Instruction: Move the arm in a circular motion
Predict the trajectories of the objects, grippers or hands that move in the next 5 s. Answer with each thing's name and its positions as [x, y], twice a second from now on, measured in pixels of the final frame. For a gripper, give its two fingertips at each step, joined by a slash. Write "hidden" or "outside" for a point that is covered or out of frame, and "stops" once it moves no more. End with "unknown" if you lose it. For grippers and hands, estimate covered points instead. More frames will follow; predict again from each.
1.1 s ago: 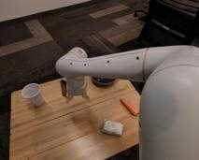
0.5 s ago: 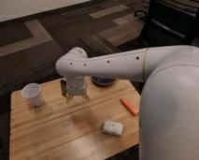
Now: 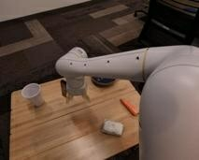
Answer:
robot's right gripper: [70, 106]/[89, 104] [70, 106]/[89, 104] [70, 106]/[89, 104] [70, 106]/[89, 104] [73, 105]/[92, 104] [88, 100]/[106, 99] [97, 91]/[114, 89] [98, 88]/[114, 86] [96, 86]/[112, 84] [89, 84]/[104, 79] [82, 79]/[95, 72]

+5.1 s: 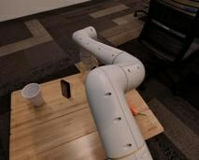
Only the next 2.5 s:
dark blue bowl: [104, 76] [104, 75] [109, 75] stops
robot's right gripper: [82, 78]/[94, 71] [92, 72]/[103, 65] [104, 66]/[117, 62] [113, 66]/[128, 64] [110, 68]/[126, 68] [103, 86]/[119, 86]

